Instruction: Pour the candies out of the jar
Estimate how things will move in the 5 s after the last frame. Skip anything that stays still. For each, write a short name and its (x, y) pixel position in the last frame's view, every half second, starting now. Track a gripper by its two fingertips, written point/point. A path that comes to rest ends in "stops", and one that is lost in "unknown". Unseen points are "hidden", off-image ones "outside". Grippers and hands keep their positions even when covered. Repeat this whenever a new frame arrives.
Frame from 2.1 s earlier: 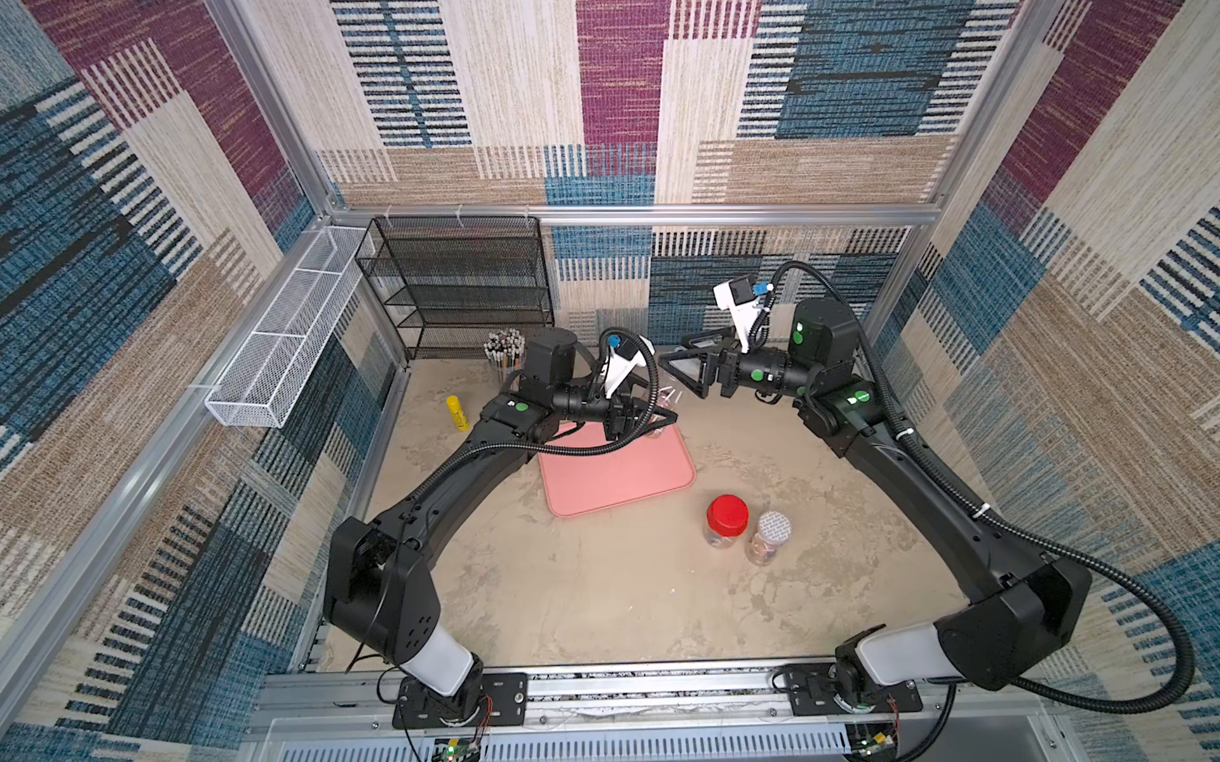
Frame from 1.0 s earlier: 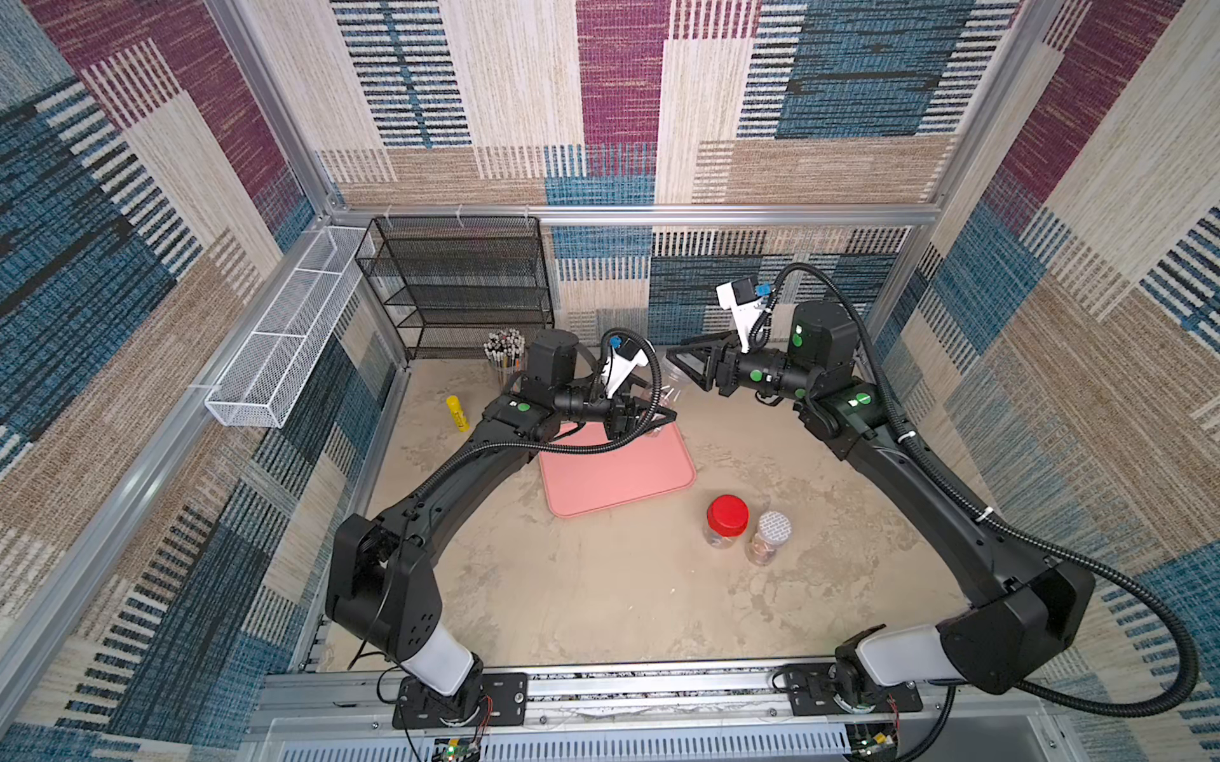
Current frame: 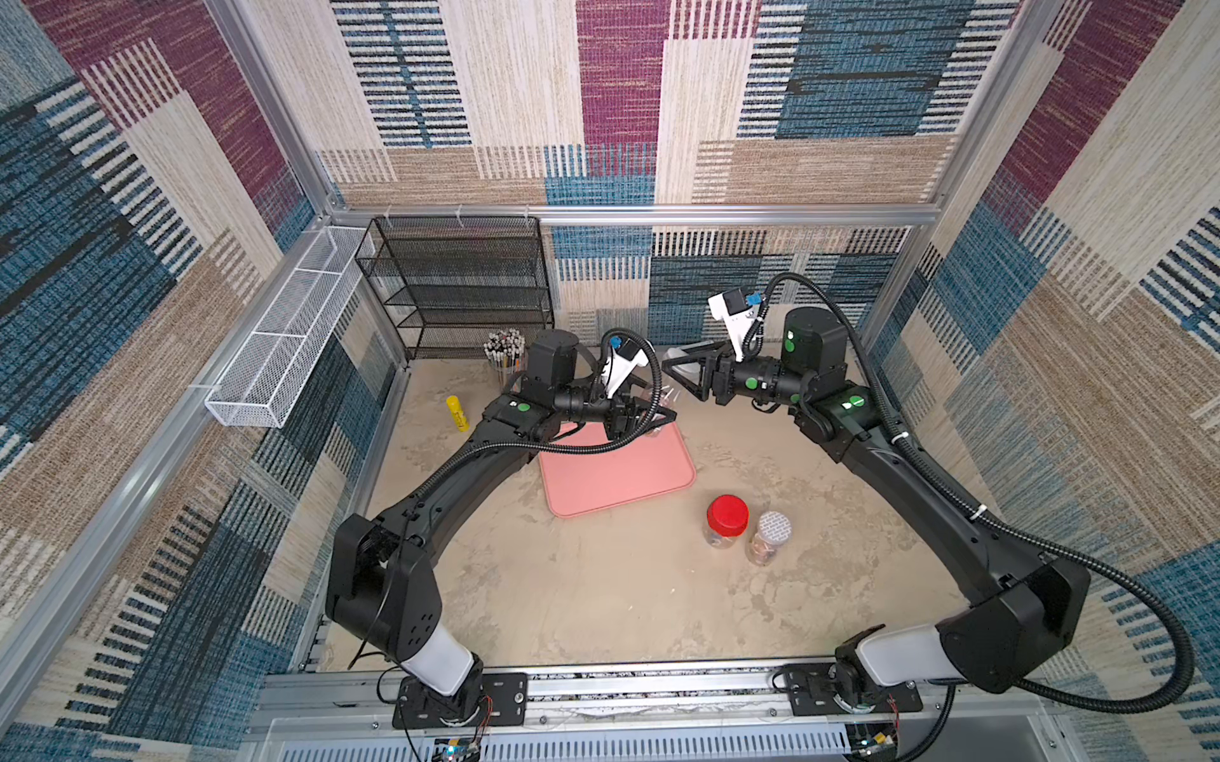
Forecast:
slim clear jar: (663, 398) (663, 402) (651, 408) (637, 410) (637, 410) (633, 412) (629, 420) (620, 436) (604, 456) (595, 466) (594, 469)
small white lid: (675, 370) (681, 360) (707, 389) (722, 432) (722, 447) stops
robot's left gripper: (666, 397)/(675, 416) (664, 401)/(673, 420) (636, 424)/(652, 439) (624, 424)/(643, 437) (624, 423)/(643, 436) (620, 422)/(639, 435) (604, 443)/(622, 459) (601, 444)/(613, 465) (575, 447)/(584, 472) (553, 446)/(552, 473) (552, 437)/(547, 463)
robot's right gripper: (664, 365)/(679, 356) (672, 355)/(685, 347) (704, 388)/(724, 385) (715, 426)/(737, 427) (708, 436)/(738, 438) (707, 398)/(750, 402) (716, 397)/(758, 402) (726, 392)/(770, 396) stops

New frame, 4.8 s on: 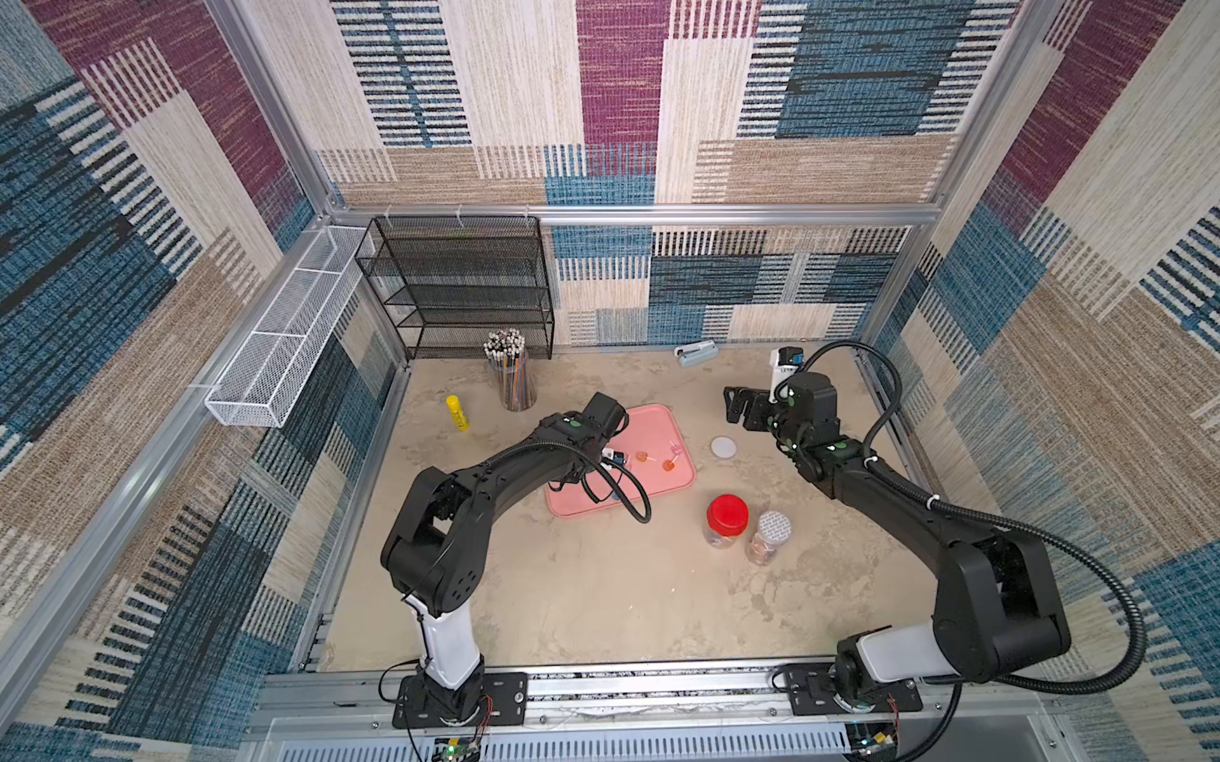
slim clear jar: (595, 469) (593, 471) (597, 469) (602, 419) (631, 402) (649, 412) (667, 423) (671, 425) (707, 387) (729, 391) (738, 398)
robot's left gripper: (552, 439)/(548, 466) (547, 436)/(542, 463) (552, 435)/(546, 461) (568, 403)/(579, 429) (618, 411)/(636, 427) (650, 427)/(665, 443) (663, 439)/(675, 457) (660, 435)/(678, 462) (618, 430)/(652, 458) (589, 428)/(630, 447) (587, 428)/(629, 446)
robot's right gripper: (726, 390)/(770, 395) (726, 392)/(769, 397) (727, 389)/(770, 393) (723, 386)/(764, 388) (698, 411)/(720, 391) (680, 426)/(691, 407) (673, 421)/(680, 411) (673, 418)/(679, 412) (696, 377)/(712, 374) (729, 372)/(753, 371) (734, 385)/(758, 384)

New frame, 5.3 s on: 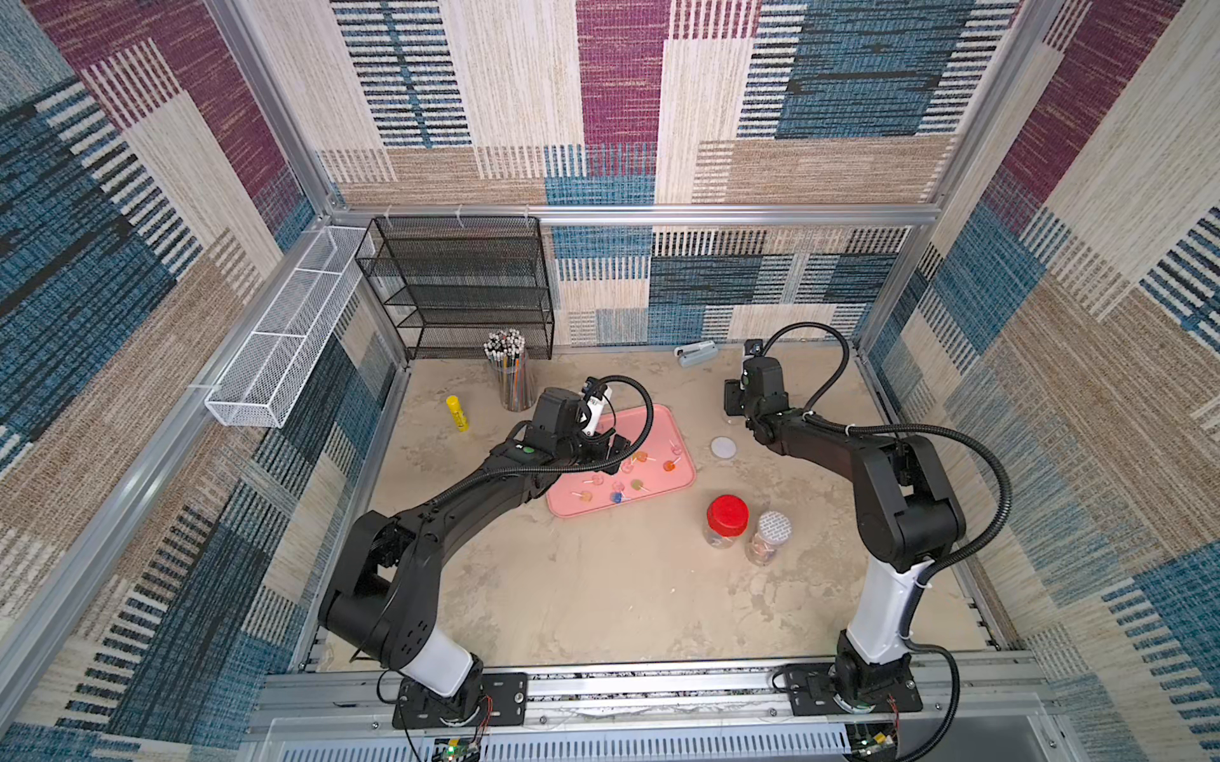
wide clear jar: (722, 528) (722, 528) (722, 530) (721, 532) (720, 533) (706, 506) (679, 437) (662, 398) (651, 402) stops
red lid: (726, 514) (726, 514) (726, 518) (725, 522) (724, 523) (712, 495) (691, 427) (674, 387) (666, 391) stops
robot's left gripper: (588, 428)/(629, 445) (580, 429)/(623, 445) (571, 423)/(616, 434) (573, 421)/(618, 430) (575, 424)/(619, 432) (567, 419)/(610, 424) (569, 401)/(608, 413) (608, 397)/(634, 428) (636, 393)/(657, 431) stops
robot's right gripper: (730, 385)/(757, 384) (716, 382)/(762, 383) (690, 464)/(732, 461) (699, 509)/(744, 506) (703, 523)/(744, 519) (702, 515)/(736, 512) (683, 423)/(711, 421) (662, 384)/(681, 379) (658, 395)/(675, 390) stops

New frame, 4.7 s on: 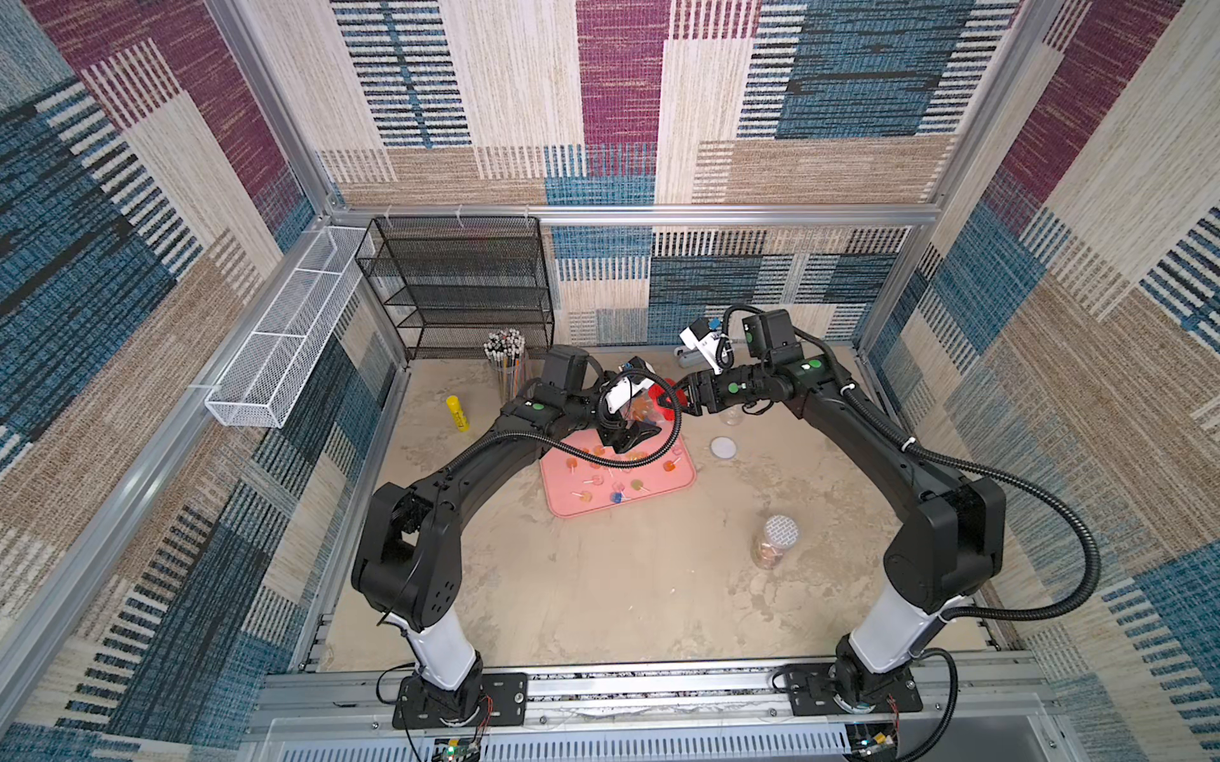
red lid: (665, 400) (665, 400) (665, 400) (665, 400) (661, 399) (656, 398) (654, 391) (653, 384) (653, 381) stops
robot's right gripper: (658, 400)/(674, 396) (658, 401)/(674, 396) (658, 401)/(674, 396) (658, 400)/(674, 395) (658, 400)/(674, 395) (655, 390)/(679, 384) (656, 376)/(685, 377) (638, 375)/(665, 376) (637, 375)/(657, 375) (650, 381)/(659, 365) (662, 365)/(679, 351)

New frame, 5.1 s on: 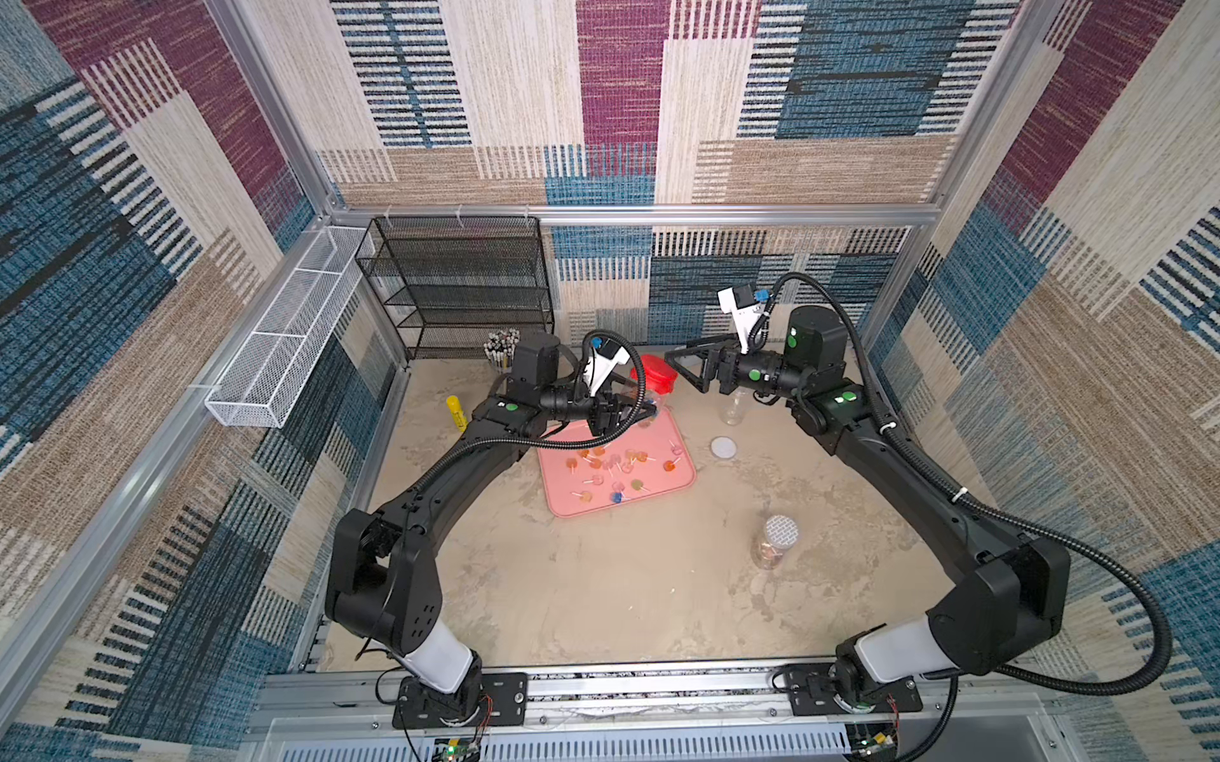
wide clear jar: (646, 394) (642, 391) (642, 394) (651, 395) (651, 398) (641, 397) (646, 398) (648, 392) (650, 401) (645, 405) (625, 409)
red lid: (656, 373) (652, 372) (654, 375) (666, 376) (665, 380) (655, 378) (661, 379) (665, 371) (679, 373) (706, 378) (756, 418)
robot's left gripper: (644, 391)/(655, 409) (640, 387)/(658, 406) (636, 387)/(654, 406) (653, 396)/(659, 418) (647, 392)/(656, 412) (637, 391)/(656, 410) (638, 393)/(657, 413) (643, 388)/(660, 408) (654, 396)/(662, 417) (644, 406)/(655, 425) (615, 417)/(633, 431)
robot's right gripper: (666, 356)/(687, 346) (643, 363)/(671, 361) (638, 365)/(657, 365) (657, 385)/(665, 367) (666, 369)/(686, 354) (653, 360)/(681, 359) (641, 368)/(662, 370) (647, 365)/(664, 362) (658, 375)/(668, 360) (684, 369)/(700, 360) (751, 421)/(775, 428)

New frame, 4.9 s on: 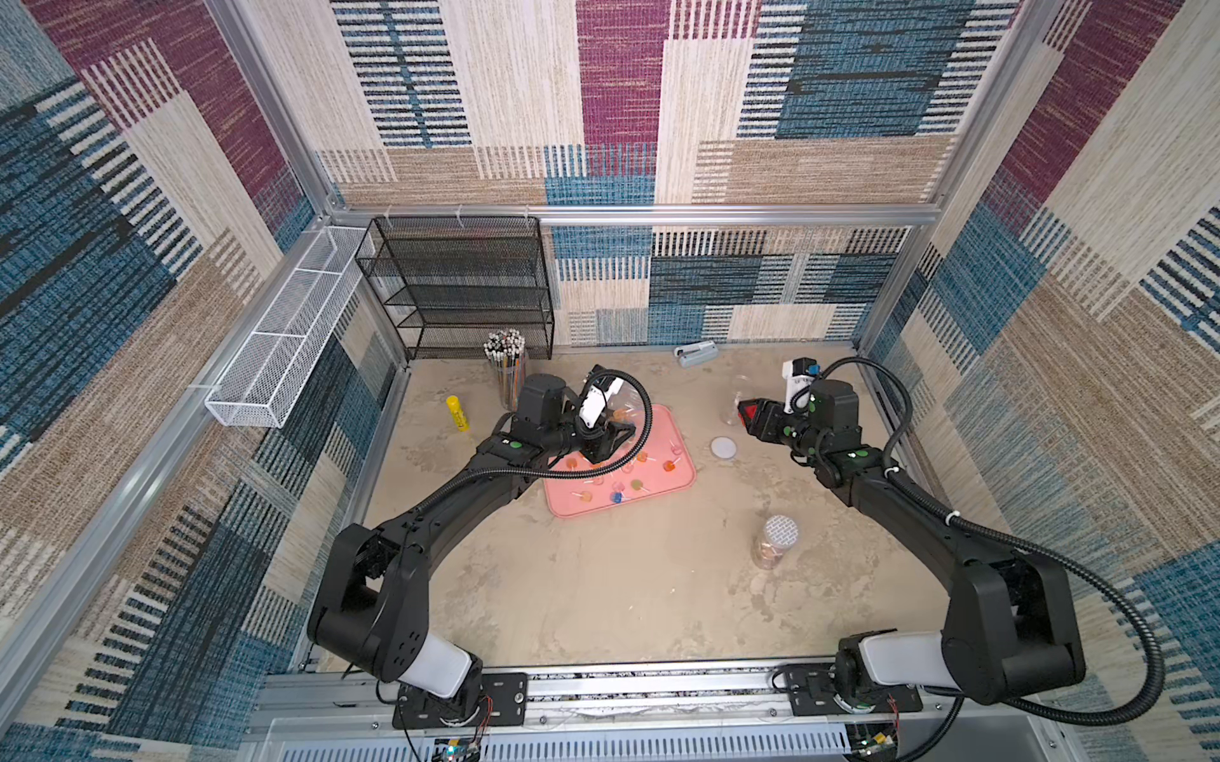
wide clear jar: (625, 410) (625, 407) (625, 405) (631, 409) (642, 416) (648, 425) (641, 437) (629, 448) (625, 437) (625, 405) (642, 399)
red lid: (755, 413) (762, 438) (766, 455) stops
robot's left gripper: (617, 416)/(634, 430) (616, 416)/(635, 429) (615, 416)/(633, 429) (620, 408)/(637, 422) (621, 420)/(633, 438) (614, 422)/(615, 445) (596, 419)/(590, 443) (584, 417)/(575, 441) (587, 412)/(579, 436) (594, 387)/(604, 411) (627, 397)/(643, 416)
robot's right gripper: (740, 405)/(764, 410) (757, 439)/(782, 449) (751, 428)/(790, 445) (758, 387)/(798, 403) (764, 396)/(805, 411) (768, 394)/(808, 409) (767, 395)/(807, 412) (764, 395)/(802, 412) (761, 392)/(798, 408) (737, 388)/(767, 395) (697, 399)/(716, 397)

